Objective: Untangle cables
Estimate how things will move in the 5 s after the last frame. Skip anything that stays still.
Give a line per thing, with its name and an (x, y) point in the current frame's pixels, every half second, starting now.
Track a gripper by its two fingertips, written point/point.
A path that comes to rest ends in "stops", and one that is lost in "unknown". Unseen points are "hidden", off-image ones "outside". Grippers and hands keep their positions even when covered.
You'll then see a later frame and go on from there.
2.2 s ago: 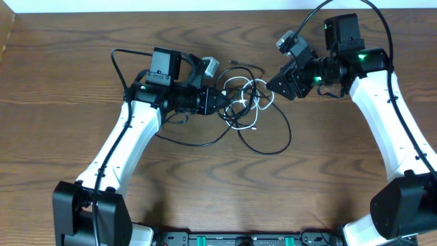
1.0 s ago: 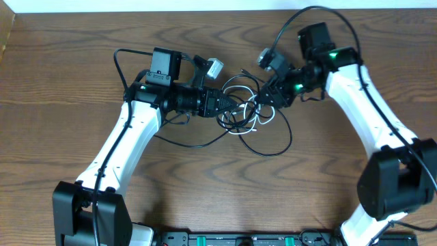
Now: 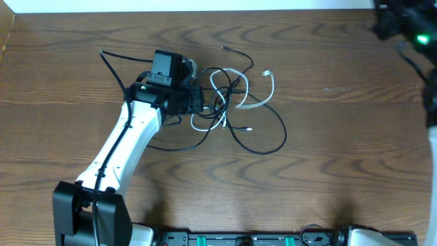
white cable: (231, 98) (231, 93) (231, 89) (230, 85) (225, 84) (221, 86) (225, 105) (226, 118) (218, 102) (222, 85) (231, 96)
black cable bundle: (226, 111) (227, 108) (228, 104) (229, 100) (227, 97) (225, 97) (219, 101) (214, 105) (215, 100) (227, 80) (237, 97)
robot's left gripper: (200, 102)/(201, 101) (209, 87)/(210, 86) (222, 63)/(222, 62) (229, 54)/(228, 53) (218, 42)/(218, 41) (211, 45)/(211, 43) (179, 88)/(178, 87) (170, 107)/(169, 106) (169, 93)/(169, 92) (211, 50)/(211, 49) (224, 63)/(224, 64)
robot's right gripper: outside (339, 22)/(351, 21) (282, 52)/(295, 49) (248, 68)/(261, 65) (224, 57)/(236, 53) (226, 60)/(226, 60) (254, 53)/(254, 53) (327, 20)/(327, 20) (327, 33)/(329, 31) (284, 46)/(292, 38) (255, 63)/(264, 57)

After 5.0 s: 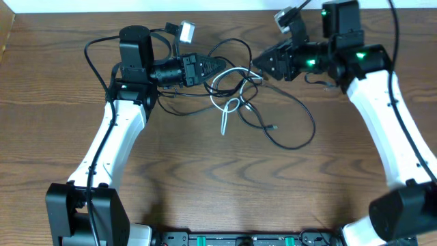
white cable: (231, 96) (231, 99) (226, 105) (218, 111) (230, 107) (226, 110) (223, 112) (223, 112) (226, 109) (230, 105) (238, 90)
black cable bundle: (237, 97) (238, 101) (238, 103) (231, 105) (240, 103) (239, 107) (237, 108) (238, 108) (240, 106) (243, 103) (252, 103)
robot's left gripper: (224, 63)/(224, 64) (225, 71)/(225, 71) (225, 74)/(226, 74) (226, 76)/(227, 76) (226, 76)/(227, 76) (215, 79)/(216, 79) (215, 80)/(215, 79) (226, 78)/(226, 78) stops
robot's right gripper: (255, 63)/(264, 57) (252, 76)/(259, 67) (238, 89)/(242, 78) (237, 85)/(239, 78) (249, 74)/(249, 74) (248, 63)/(248, 63) (245, 71)/(248, 63) (239, 79)/(244, 70) (234, 84)/(238, 75) (239, 77)/(239, 77) (264, 64)/(264, 64)

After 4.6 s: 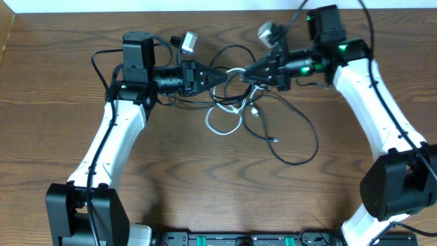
white cable: (232, 103) (241, 85) (242, 72) (215, 79) (218, 81) (220, 81) (219, 82) (219, 82) (217, 82) stops
black cable bundle: (244, 103) (255, 103) (247, 108) (233, 111) stops
robot's left gripper: (226, 77)/(226, 77) (224, 77)/(225, 77) (217, 91)/(218, 91) (188, 106)/(189, 106) (195, 101)/(196, 101) stops
robot's right gripper: (246, 73)/(246, 73) (265, 63)/(265, 63) (275, 38)/(275, 38) (330, 10)/(330, 10) (299, 12)/(299, 12) (259, 30)/(259, 30) (259, 48)/(259, 48) (241, 58)/(247, 57) (215, 81)/(226, 79) (209, 86)/(220, 84) (220, 72)/(228, 71)

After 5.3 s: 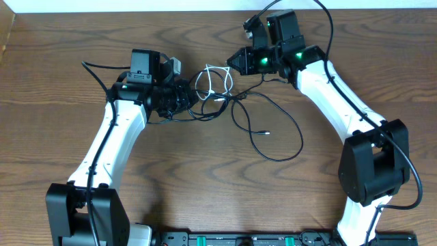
white cable: (215, 83) (224, 72) (233, 61) (240, 58) (234, 98) (234, 99) (234, 99) (233, 99) (231, 100) (240, 87) (263, 59)
robot's left gripper: (196, 99)/(197, 99) (196, 99)/(197, 99) (196, 99)/(197, 99) (188, 102)/(189, 102) stops
robot's right gripper: (229, 62)/(230, 62) (214, 76)/(223, 75) (230, 53)/(230, 53) outside (320, 20)/(330, 24) (243, 70)/(256, 70) (212, 86)/(227, 86) (197, 90)/(211, 90) (197, 84)/(203, 84) (208, 72)/(208, 72) (290, 13)/(290, 13)

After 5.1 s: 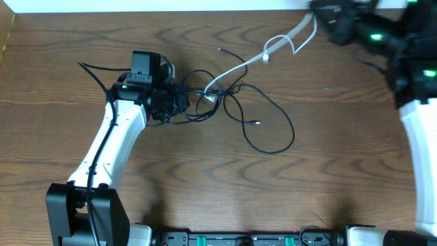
white cable: (270, 52) (269, 96) (260, 111) (256, 111) (257, 110) (276, 107) (302, 103) (300, 101) (291, 101) (283, 98) (276, 91)
robot's right gripper: (317, 4)/(317, 4) outside (317, 31)/(323, 32) (245, 88)/(256, 84) (221, 111)/(222, 111) (271, 81)/(271, 81) (305, 91)/(305, 91) (318, 82)/(334, 83) (306, 86)/(331, 89) (292, 94)/(313, 96) (281, 101)/(298, 102)

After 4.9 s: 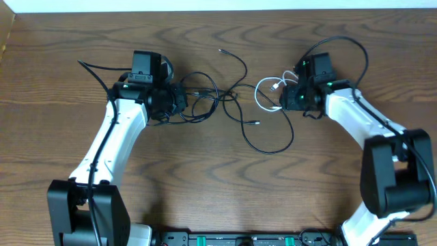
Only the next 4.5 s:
white cable: (276, 92) (276, 89) (274, 91) (275, 92) (308, 70) (398, 18) (427, 34) (421, 59) stops
black cable bundle: (225, 104) (225, 104) (225, 104) (225, 104) (225, 105) (225, 105) (225, 105) (225, 105) (225, 104) (229, 96)
robot's left gripper: (184, 103)/(185, 103) (184, 103)/(185, 103) (184, 103)/(185, 103) (184, 105)/(185, 105) (184, 105)/(185, 105) (184, 105)/(185, 105) (184, 106)/(185, 105) (184, 106)/(185, 105) (184, 106)/(185, 106) (198, 78)/(199, 78)
robot's right gripper: (281, 99)/(299, 100) (282, 96)/(297, 98) (276, 99)/(287, 100) (284, 102)/(284, 102) (328, 43)/(328, 43) outside outside outside (417, 40)/outside outside

